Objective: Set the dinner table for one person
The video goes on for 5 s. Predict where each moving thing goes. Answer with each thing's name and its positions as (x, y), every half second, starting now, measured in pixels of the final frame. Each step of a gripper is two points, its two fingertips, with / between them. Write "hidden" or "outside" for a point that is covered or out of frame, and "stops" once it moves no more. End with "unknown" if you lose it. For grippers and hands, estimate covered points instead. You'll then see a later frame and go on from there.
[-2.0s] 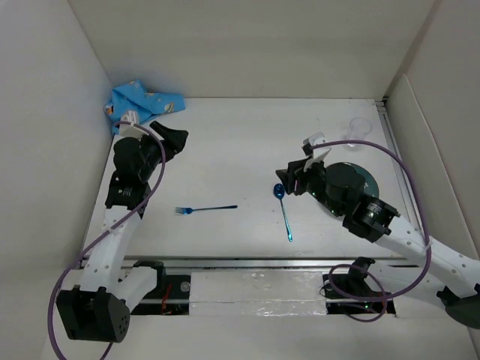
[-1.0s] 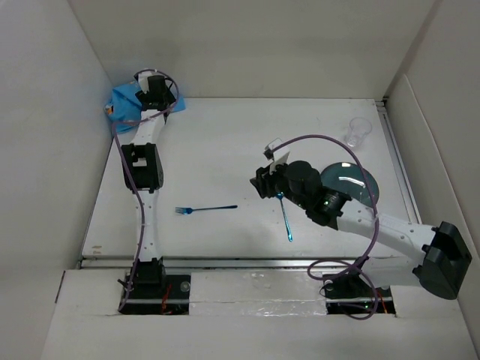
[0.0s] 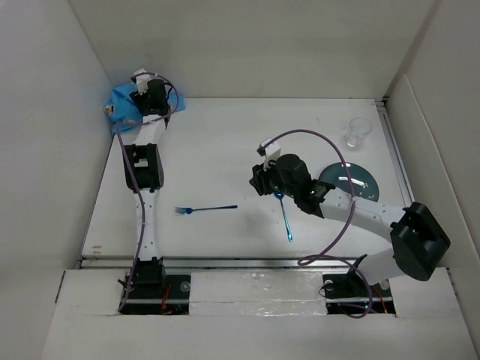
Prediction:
blue patterned cloth placemat: (141, 106) (141, 106) (141, 106) (141, 106) (141, 107) (142, 107) (150, 107) (170, 113) (203, 135) (223, 147) (221, 147)
robot's left gripper: (140, 105)/(152, 97) (140, 109)/(153, 102) (140, 102)/(151, 96) (144, 99)/(146, 98) (152, 119)/(153, 118) (129, 99)/(141, 89) (129, 121)/(134, 113) (167, 123)/(168, 122) (190, 136)/(192, 135) (205, 137)/(207, 137) (202, 133)/(204, 133)
robot's right gripper: (250, 180)/(257, 175) (248, 178)/(256, 173) (255, 171)/(263, 166) (264, 162)/(272, 158) (269, 158)/(277, 154) (273, 162)/(281, 157) (267, 169)/(275, 165) (260, 167)/(270, 161) (241, 160)/(256, 153) (225, 147)/(243, 140) (221, 137)/(228, 136)

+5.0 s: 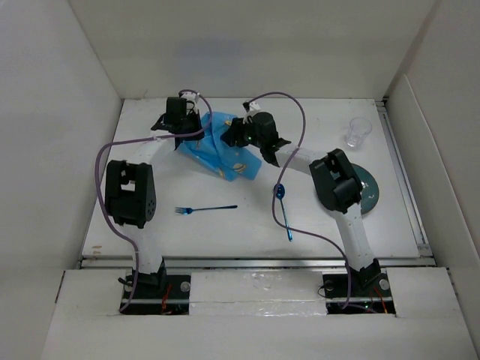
blue patterned cloth placemat: (221, 147) (209, 129) (195, 141) (203, 143) (198, 137) (199, 137) (212, 140) (228, 153) stops
robot's left gripper: (202, 133)/(204, 133) (186, 109)/(189, 109) (187, 109)/(190, 109) (198, 119)/(213, 115) (153, 125)/(166, 115) (173, 149)/(184, 143) (218, 166)/(219, 165) (238, 138)/(248, 134) (160, 151)/(165, 145) (152, 157)/(159, 152) (153, 155)/(157, 152)
robot's right gripper: (221, 137)/(228, 136) (228, 121)/(228, 121) (259, 112)/(259, 112) (226, 176)/(238, 170) (196, 179)/(214, 170) (211, 175)/(227, 168) (251, 174)/(251, 174) (256, 172)/(268, 169) (272, 174)/(274, 174) (281, 186)/(291, 184) (281, 191)/(297, 191)

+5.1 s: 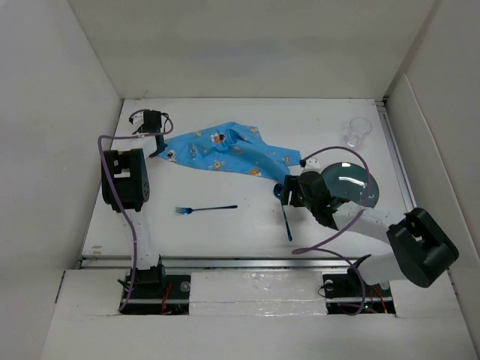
blue patterned cloth placemat: (229, 151) (229, 151) (229, 151) (229, 133) (232, 114) (236, 97) (240, 120) (243, 131) (244, 138) (244, 143) (244, 143)
robot's left gripper: (154, 153)/(156, 152) (155, 152)/(157, 151) (157, 144)/(159, 143) (138, 89)/(139, 88) (126, 60)/(128, 58) (141, 60)/(142, 58) (162, 127)/(163, 125) (170, 157)/(171, 155) (168, 168)/(169, 166) (166, 169)/(173, 160) (183, 152)/(185, 151)
robot's right gripper: (280, 193)/(296, 193) (272, 180)/(286, 181) (279, 172)/(279, 172) (297, 117)/(297, 117) (323, 81)/(323, 81) (312, 67)/(312, 67) (302, 136)/(302, 136) (308, 153)/(308, 153) (312, 161)/(312, 161) (315, 154)/(321, 156) (359, 166)/(360, 166)

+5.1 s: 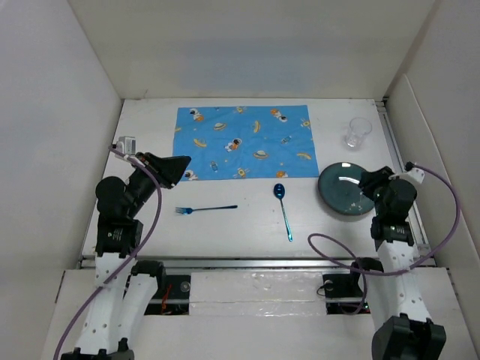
dark teal plate: (348, 188) (348, 188) (350, 188) (327, 179) (264, 149) (244, 132) (240, 140) (240, 144) stops
robot's left gripper: (185, 155)/(189, 155) (200, 180)/(207, 182) (199, 181)/(206, 183) (197, 180)/(204, 181) (190, 169)/(200, 168) (191, 172)/(201, 170) (191, 172)/(201, 171) (193, 173)/(201, 171) (193, 172)/(201, 171) stops
robot's right gripper: (363, 172)/(370, 177) (372, 201)/(380, 216) (367, 199)/(368, 201) (369, 189)/(369, 189) (277, 141)/(278, 141) (264, 133)/(264, 133) (258, 143)/(258, 144) (261, 137)/(268, 142) (305, 131)/(305, 131) (354, 117)/(366, 122) (352, 125)/(352, 125)

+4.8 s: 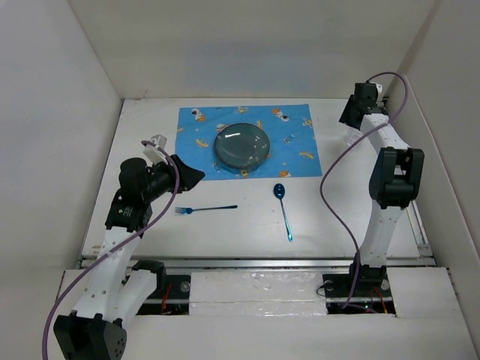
clear drinking glass: (358, 132) (351, 124) (307, 102) (302, 108) stops
metallic blue spoon: (283, 209) (283, 209) (283, 209) (283, 209) (283, 209) (283, 209) (283, 209) (283, 209) (280, 209) (286, 174) (285, 139)
robot's right gripper: (347, 121)/(358, 125) (346, 114)/(346, 114) (301, 87)/(301, 87) (297, 102)/(297, 102) (292, 101)/(302, 100) (296, 100)/(296, 100) (276, 202)/(281, 201) (276, 210)/(284, 209) (280, 207)/(280, 207) (290, 149)/(290, 149) (287, 137)/(287, 137)

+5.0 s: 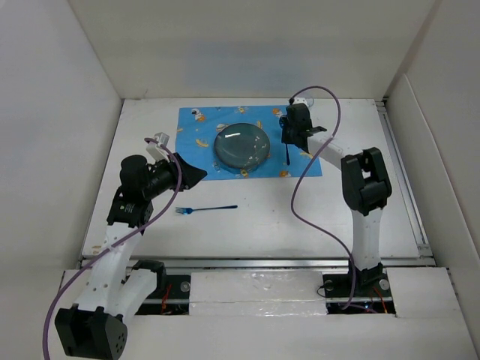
metallic blue fork: (204, 209) (204, 209) (204, 209) (204, 209) (204, 209) (200, 202) (189, 142) (191, 149) (201, 146) stops
robot's left gripper: (200, 172)/(206, 171) (200, 172)/(206, 171) (201, 172)/(205, 171) (196, 164)/(199, 164) (166, 140)/(175, 141) (169, 144)/(178, 144) (172, 144)/(181, 144) (176, 146)/(184, 146) (176, 146)/(185, 146) stops
robot's right gripper: (287, 137)/(287, 137) (288, 143)/(288, 143) (292, 144)/(292, 144) (217, 201)/(222, 192) (198, 214)/(202, 203) (199, 210)/(199, 210) (187, 139)/(187, 139) (194, 147)/(194, 147) (202, 141)/(202, 141) (198, 143)/(203, 145) (202, 124)/(218, 126)

